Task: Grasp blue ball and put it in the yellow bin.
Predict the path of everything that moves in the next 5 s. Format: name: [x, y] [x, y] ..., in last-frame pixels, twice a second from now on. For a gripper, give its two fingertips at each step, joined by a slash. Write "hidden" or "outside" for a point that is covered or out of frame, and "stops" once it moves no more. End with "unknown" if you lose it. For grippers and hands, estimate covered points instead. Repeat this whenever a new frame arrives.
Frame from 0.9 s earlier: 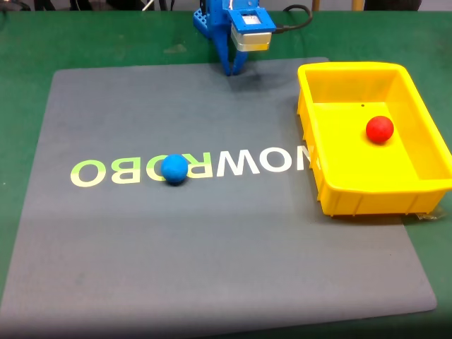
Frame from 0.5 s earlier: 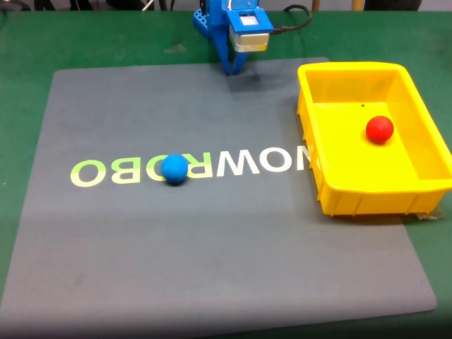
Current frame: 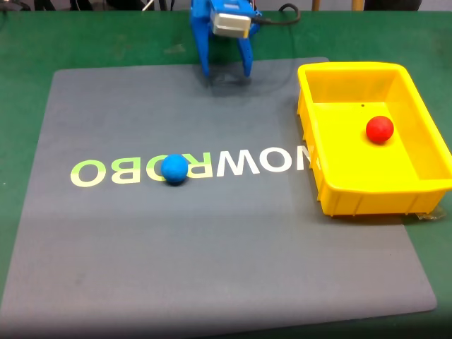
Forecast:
blue ball: [174, 169] [174, 169] [168, 169] [162, 170] [156, 170] [228, 128] [337, 89] [388, 78] [381, 150] [398, 146] [399, 145]
blue robot gripper: [207, 76]/[247, 76] [180, 66]/[234, 71] [168, 103]/[213, 107] [156, 140]/[191, 144] [143, 177]/[169, 180] [215, 138]/[244, 139] [325, 103]/[352, 96] [376, 93]/[400, 81] [352, 70]/[394, 57] [245, 60]/[263, 59] [225, 77]/[231, 76]

